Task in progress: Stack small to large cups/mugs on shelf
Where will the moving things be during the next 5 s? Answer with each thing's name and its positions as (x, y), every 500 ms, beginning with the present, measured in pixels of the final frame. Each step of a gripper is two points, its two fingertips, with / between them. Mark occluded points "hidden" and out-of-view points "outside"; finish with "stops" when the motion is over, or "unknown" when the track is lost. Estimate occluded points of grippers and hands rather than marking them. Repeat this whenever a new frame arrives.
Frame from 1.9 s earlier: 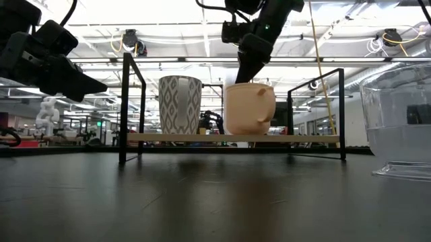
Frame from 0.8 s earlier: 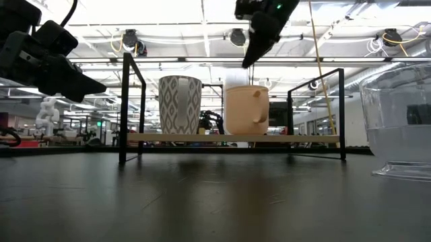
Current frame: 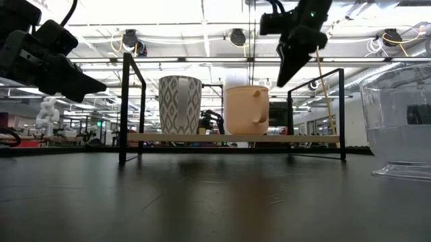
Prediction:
right gripper: (277, 86)/(281, 87) (278, 89)/(281, 90) (277, 96)/(281, 97) (272, 96)/(275, 97) (266, 95)/(269, 96) (263, 96)/(266, 97) (265, 96)/(268, 97) (276, 92)/(280, 93) (290, 61)/(300, 68) (314, 15)/(337, 36) (340, 12)/(381, 22)

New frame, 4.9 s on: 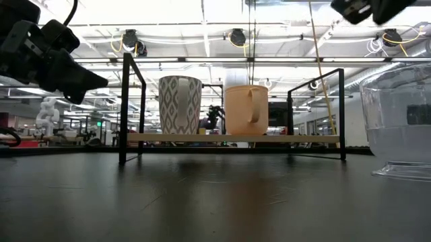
left gripper: (108, 83)/(78, 102) (105, 71)/(78, 100) (102, 64)/(82, 94) (102, 64)/(82, 94) (102, 64)/(82, 94) (102, 65)/(82, 94) (102, 65)/(82, 94) (102, 66)/(82, 96) (101, 71)/(80, 98) stops
right gripper: (336, 9)/(378, 24) (358, 25)/(394, 14) (362, 38)/(399, 32) (364, 53)/(400, 48) (366, 67)/(401, 64) (367, 65)/(403, 62) (367, 43)/(409, 35) (361, 28)/(403, 15) (350, 15)/(390, 2) (342, 12)/(376, 0) (337, 10)/(367, 5)

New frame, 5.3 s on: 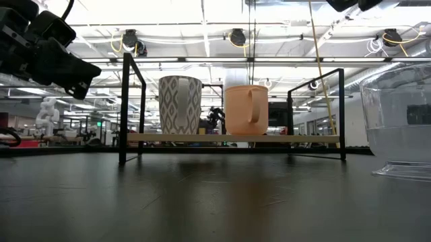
right gripper: (336, 9)/(363, 10) (345, 32)/(378, 32) (351, 47)/(388, 51) (357, 64)/(395, 72) (370, 73)/(409, 75) (382, 79)/(425, 73) (387, 83)/(430, 75) (387, 80)/(430, 73) (379, 55)/(419, 46) (364, 35)/(392, 38) (349, 40)/(369, 63)

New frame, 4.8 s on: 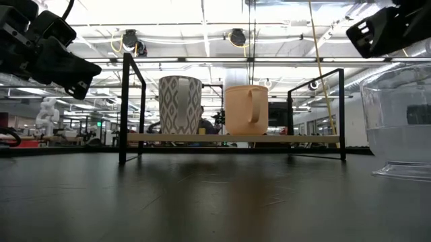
clear footed mug: (403, 120) (403, 120) (403, 120) (403, 120) (403, 120) (403, 120) (403, 120) (408, 120) (402, 107) (356, 88) (300, 82)
right gripper: (350, 36)/(368, 57) (348, 46)/(372, 72) (341, 69)/(382, 92) (341, 72)/(382, 93) (340, 73)/(381, 95) (341, 74)/(381, 96) (347, 77)/(385, 99) (343, 83)/(387, 113) (332, 83)/(374, 105) (297, 64)/(323, 87) (258, 60)/(267, 80)

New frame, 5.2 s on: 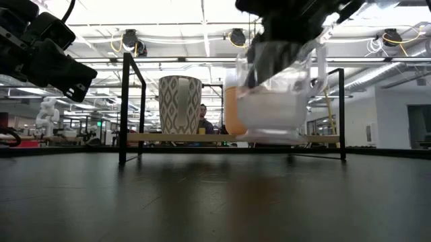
clear footed mug: (276, 91) (267, 105) (258, 118) (260, 123) (266, 126) (271, 124) stops
left gripper: (96, 74)/(79, 100) (93, 72)/(77, 99) (89, 69)/(76, 97) (89, 69)/(76, 97) (89, 69)/(76, 97) (89, 69)/(76, 97) (89, 67)/(76, 97) (89, 62)/(77, 95) (99, 38)/(83, 79) (129, 4)/(111, 46) (180, 11)/(158, 28)
right gripper: (245, 75)/(249, 87) (240, 90)/(244, 99) (234, 106)/(238, 111) (233, 109)/(238, 114) (233, 97)/(236, 115) (237, 62)/(235, 92) (267, 42)/(267, 63) (327, 47)/(336, 69) (356, 66)/(369, 90) (359, 79)/(371, 103) (359, 79)/(371, 103)

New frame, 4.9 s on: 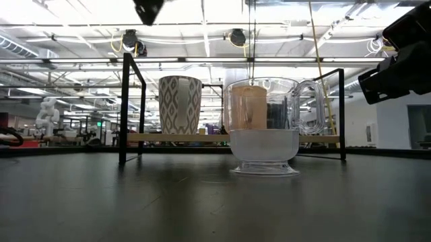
clear footed mug: (269, 124) (269, 124) (269, 124) (269, 124) (268, 124) (265, 123) (260, 109) (284, 64) (293, 55) (301, 51) (333, 47)
left gripper: (162, 0)/(149, 25) (229, 40)/(184, 38) (240, 96)/(195, 79) (252, 116)/(207, 93) (253, 120)/(214, 100) (253, 123)/(221, 107) (258, 114)/(240, 110) (285, 66)/(264, 64) (290, 56)/(272, 58) (297, 54)/(281, 56) (329, 51)/(313, 53)

